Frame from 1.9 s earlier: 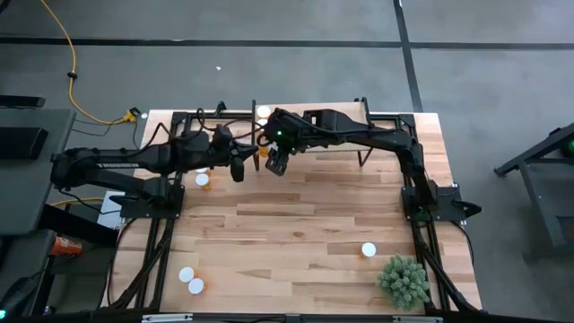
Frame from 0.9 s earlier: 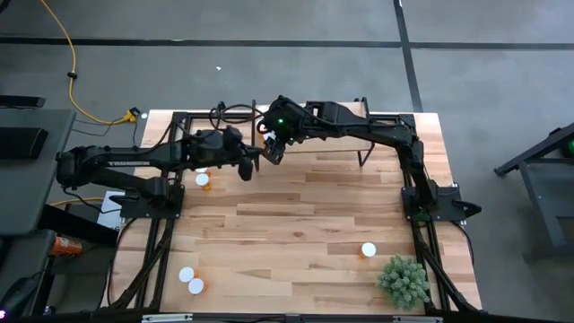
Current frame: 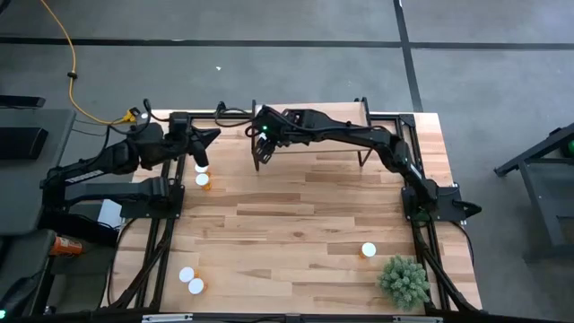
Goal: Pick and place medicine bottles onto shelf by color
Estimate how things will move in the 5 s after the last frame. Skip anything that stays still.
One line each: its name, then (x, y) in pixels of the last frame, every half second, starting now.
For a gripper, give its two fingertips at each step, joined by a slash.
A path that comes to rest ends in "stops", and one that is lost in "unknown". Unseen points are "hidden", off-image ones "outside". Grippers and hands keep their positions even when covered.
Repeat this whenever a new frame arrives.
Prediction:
robot's left gripper: (220, 130)/(220, 130) (221, 131)/(221, 131) (221, 131)/(221, 131) (221, 131)/(221, 131) (223, 135)/(223, 135) (210, 141)/(210, 141) (225, 152)/(225, 152) stops
robot's right gripper: (261, 142)/(269, 133) (261, 137)/(269, 128) (259, 140)/(269, 130) (265, 142)/(275, 128) (290, 152)/(296, 135) (312, 167)/(319, 151) (351, 207)/(361, 196) (364, 245)/(377, 235) (363, 248)/(378, 240) (360, 250)/(375, 243) (361, 253)/(376, 247)

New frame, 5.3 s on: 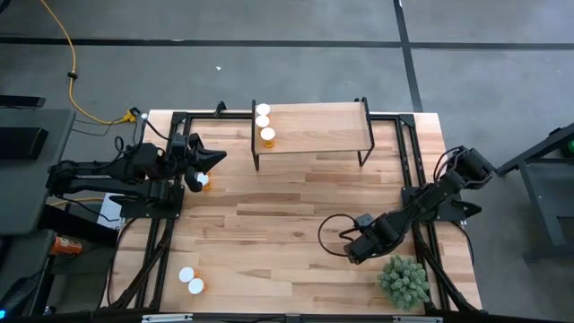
orange pill bottle with white cap: hidden (319, 202) (304, 175) (288, 146) (287, 138) (286, 131) (283, 120) (281, 116) stops
robot's left gripper: (227, 154)/(227, 154) (227, 153)/(227, 153) (235, 156)/(235, 156) (270, 148)/(270, 148) (283, 151)/(283, 151) (256, 135)/(256, 135) (228, 122)/(228, 122) stops
robot's right gripper: (363, 253)/(375, 248) (346, 241)/(355, 232) (300, 163)/(307, 153) (291, 161)/(296, 149) (286, 159)/(291, 147) (285, 141)/(291, 129) (275, 116)/(283, 106) stops

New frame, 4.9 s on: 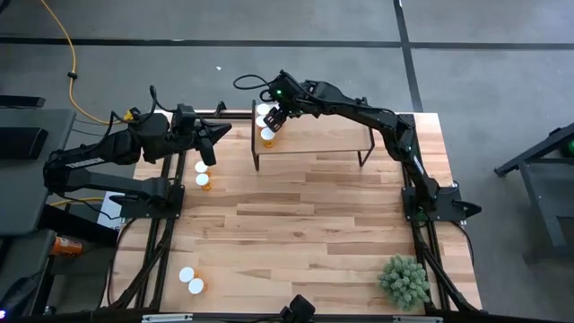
robot's left gripper: (231, 125)/(231, 125) (231, 125)/(231, 125) (231, 125)/(231, 125) (231, 125)/(231, 125) (231, 125)/(231, 125) (231, 125)/(231, 125) (233, 134)/(233, 134) (245, 159)/(245, 159) (245, 160)/(246, 163) (247, 168)/(246, 178) (242, 192)/(232, 214)
robot's right gripper: (273, 114)/(282, 107) (273, 115)/(281, 107) (273, 115)/(282, 107) (273, 115)/(281, 108) (271, 117)/(283, 105) (276, 111)/(288, 98) (293, 139)/(302, 123) (319, 167)/(320, 156) (322, 173)/(321, 159) (323, 178)/(322, 177) (322, 177)/(322, 177)

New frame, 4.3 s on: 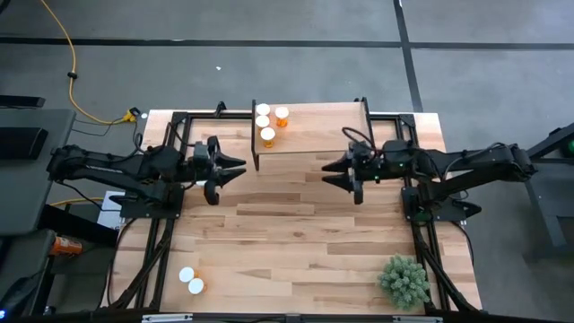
orange pill bottle with white cap: (188, 275) (188, 275) (188, 275) (188, 275) hidden hidden hidden hidden (254, 183) (289, 140) (290, 136)
robot's left gripper: (246, 163)/(246, 170) (245, 177)/(241, 195) (212, 225)/(198, 246) (189, 260)/(172, 277) (193, 265)/(178, 283) (196, 265)/(182, 283) (193, 269)/(184, 280) (201, 242)/(193, 255) (256, 167)/(254, 182) (289, 134)/(289, 149) (288, 128)/(290, 142)
robot's right gripper: (322, 178)/(322, 170) (322, 177)/(322, 177) (323, 177)/(323, 177) (323, 177)/(323, 177) (324, 179)/(324, 179) (324, 179)/(324, 179) (325, 179)/(325, 179) (325, 180)/(325, 180) (322, 175)/(322, 175) (305, 138)/(305, 138) (297, 136)/(297, 136)

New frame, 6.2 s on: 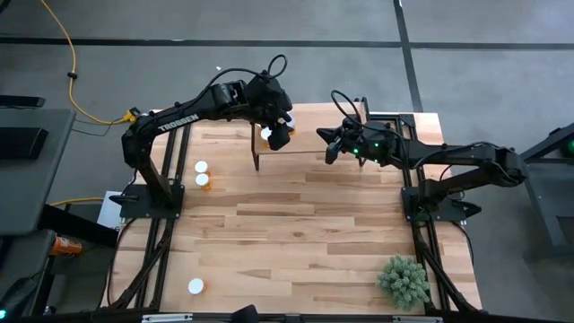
robot's left gripper: (288, 118)/(292, 130) (286, 122)/(291, 133) (283, 124)/(287, 135) (286, 122)/(290, 133) (284, 120)/(288, 131) (284, 120)/(289, 132) (283, 119)/(290, 133) (282, 114)/(289, 129) (279, 104)/(285, 120) (243, 127)/(243, 128) (225, 133)/(225, 133)
robot's right gripper: (317, 130)/(317, 130) (317, 132)/(317, 132) (318, 135)/(318, 135) (318, 136)/(318, 136) (318, 136)/(318, 136) (318, 136)/(318, 136) (319, 137)/(319, 137) (319, 137)/(319, 137) (319, 137)/(319, 137) (311, 144)/(311, 144) (298, 138)/(298, 138)

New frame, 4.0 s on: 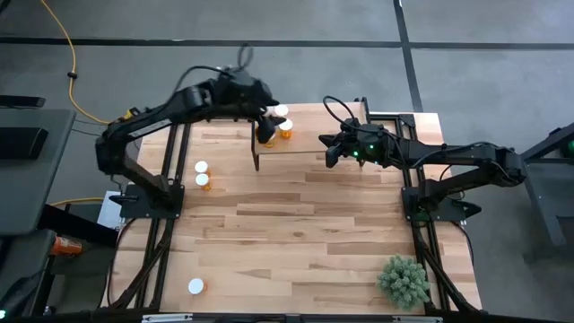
robot's left gripper: (279, 104)/(285, 120) (243, 127)/(243, 128) (225, 133)/(225, 133) (226, 135)/(226, 135) (226, 134)/(226, 134) (226, 135)/(226, 135) (227, 136)/(227, 136) (228, 136)/(228, 136) (228, 136)/(228, 136) (227, 136)/(227, 136) (234, 149)/(234, 149)
robot's right gripper: (319, 137)/(319, 137) (311, 144)/(311, 144) (298, 138)/(298, 138) (293, 133)/(293, 133) (289, 133)/(289, 133) (291, 128)/(291, 128) (289, 133)/(289, 133) (279, 142)/(279, 142) (274, 139)/(274, 139) (273, 141)/(273, 141) (307, 157)/(307, 157)

